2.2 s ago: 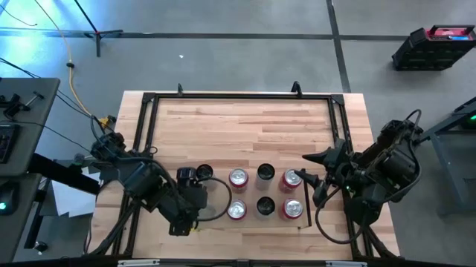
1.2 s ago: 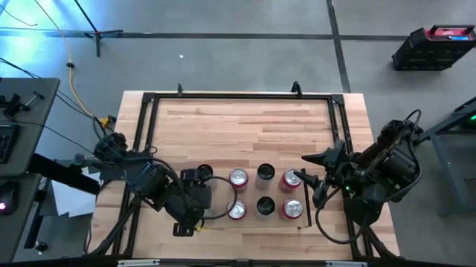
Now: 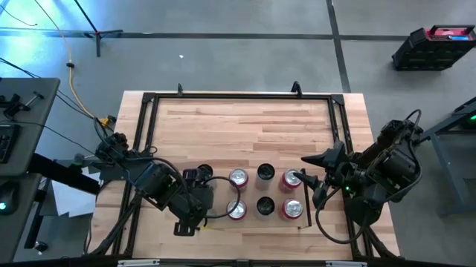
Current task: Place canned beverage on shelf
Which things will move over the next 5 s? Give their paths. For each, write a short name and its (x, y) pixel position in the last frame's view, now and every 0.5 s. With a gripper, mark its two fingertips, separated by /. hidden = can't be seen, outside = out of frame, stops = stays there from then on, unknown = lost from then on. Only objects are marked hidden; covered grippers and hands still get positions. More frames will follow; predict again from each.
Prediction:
robot's left gripper: (203, 198)/(202, 214) (204, 195)/(202, 215) (205, 198)/(203, 218) (204, 198)/(202, 217) (204, 198)/(202, 218) (206, 194)/(204, 214) (208, 196)/(206, 216) (208, 198)/(205, 217) (209, 195)/(207, 215) (212, 195)/(210, 215) (214, 186)/(211, 207)

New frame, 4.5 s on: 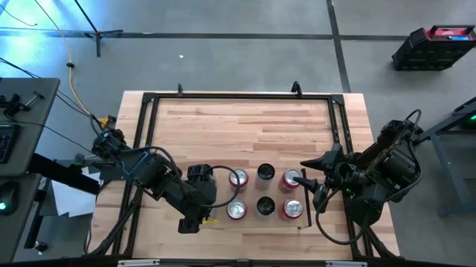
robot's left gripper: (212, 195)/(210, 215) (214, 186)/(211, 207) (197, 138)/(199, 160) (185, 108)/(192, 127) (178, 106)/(181, 120) (173, 116)/(174, 129) (171, 125)/(171, 137) (170, 123)/(172, 133) (182, 136)/(183, 146) (185, 142)/(185, 153) (185, 147)/(185, 152)
robot's right gripper: (293, 178)/(300, 164) (293, 176)/(300, 163) (289, 157)/(295, 146) (284, 145)/(285, 144) (275, 138)/(275, 138) (271, 140)/(271, 140) (287, 134)/(287, 134) (303, 142)/(303, 142) (304, 149)/(304, 149) (301, 153)/(301, 153) (299, 155)/(299, 155)

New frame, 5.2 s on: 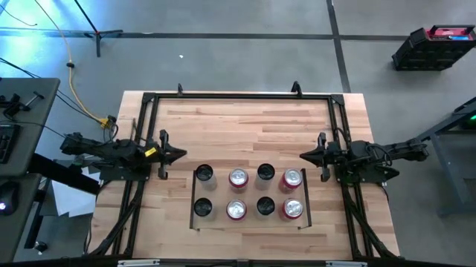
robot's right gripper: (299, 155)/(299, 155) (299, 150)/(299, 150) (299, 159)/(299, 159) (297, 146)/(297, 146) stops

